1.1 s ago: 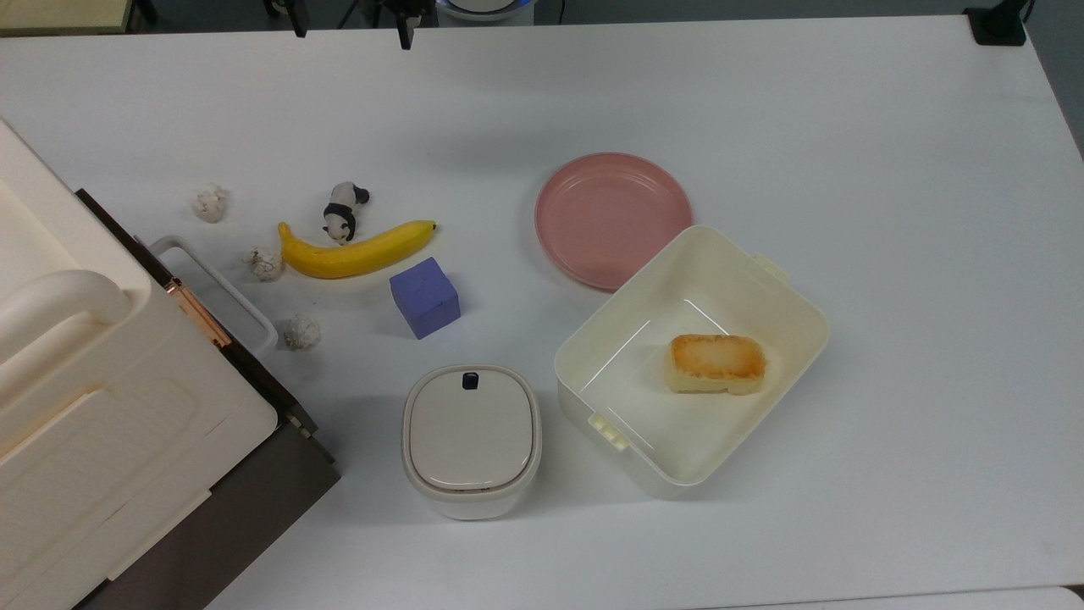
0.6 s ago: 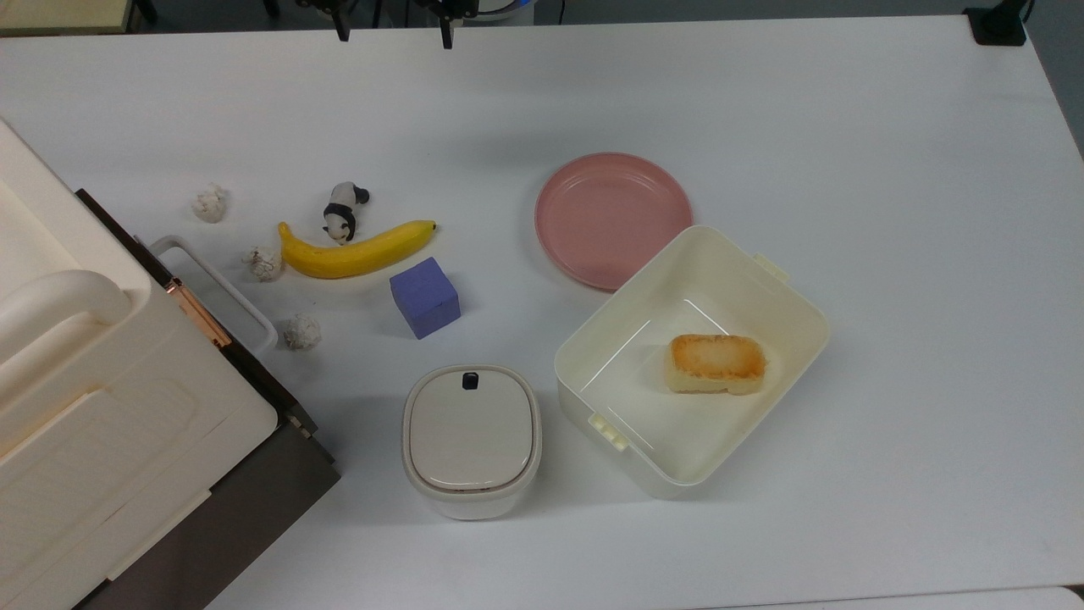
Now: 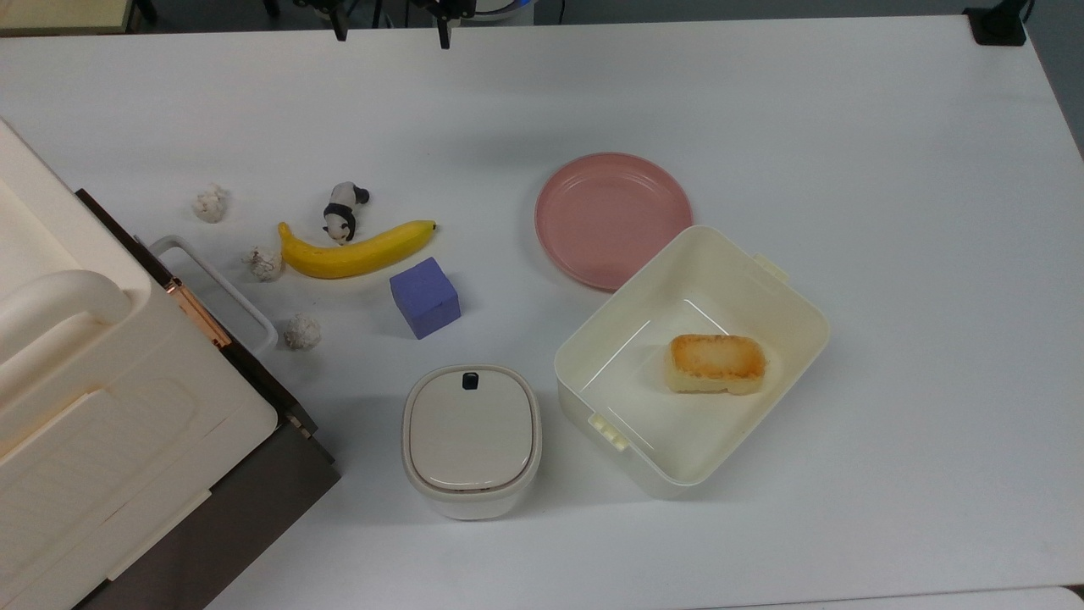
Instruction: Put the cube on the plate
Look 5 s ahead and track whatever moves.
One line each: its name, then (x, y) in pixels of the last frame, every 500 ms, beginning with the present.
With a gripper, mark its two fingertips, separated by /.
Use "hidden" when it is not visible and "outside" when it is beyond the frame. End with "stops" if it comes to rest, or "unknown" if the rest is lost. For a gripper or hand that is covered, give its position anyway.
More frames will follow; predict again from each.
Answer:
gripper: (348, 35)/(441, 42) (355, 39)/(447, 45) (406, 65)/(494, 66) (421, 159)/(506, 152) (381, 260)/(459, 244) (382, 283)/(452, 262) (395, 297)/(453, 279) (411, 291)/(467, 272) (415, 279)/(471, 261) (390, 286)/(449, 269) (414, 297)/(457, 283)

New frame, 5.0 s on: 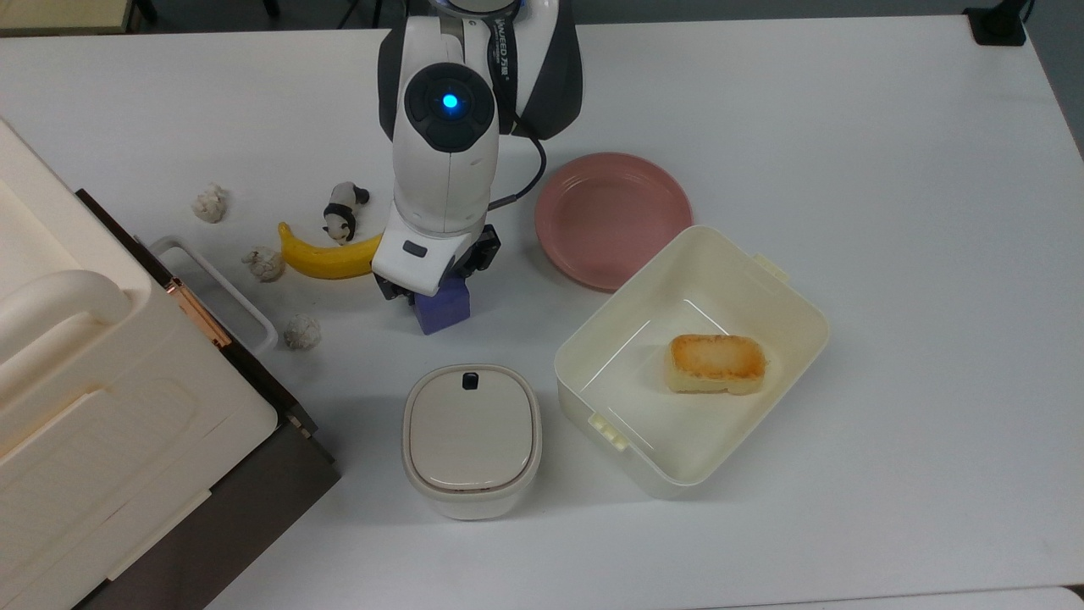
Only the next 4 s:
purple cube: (439, 297) (455, 285) (571, 254) (665, 222) (629, 225) stops
gripper: (414, 297)/(457, 283) (425, 288)/(469, 274) (540, 251)/(583, 233) (640, 221)/(679, 202) (595, 226)/(654, 202) (588, 219)/(651, 197) (494, 150)/(574, 138) (374, 124)/(463, 126) (344, 120)/(433, 124)

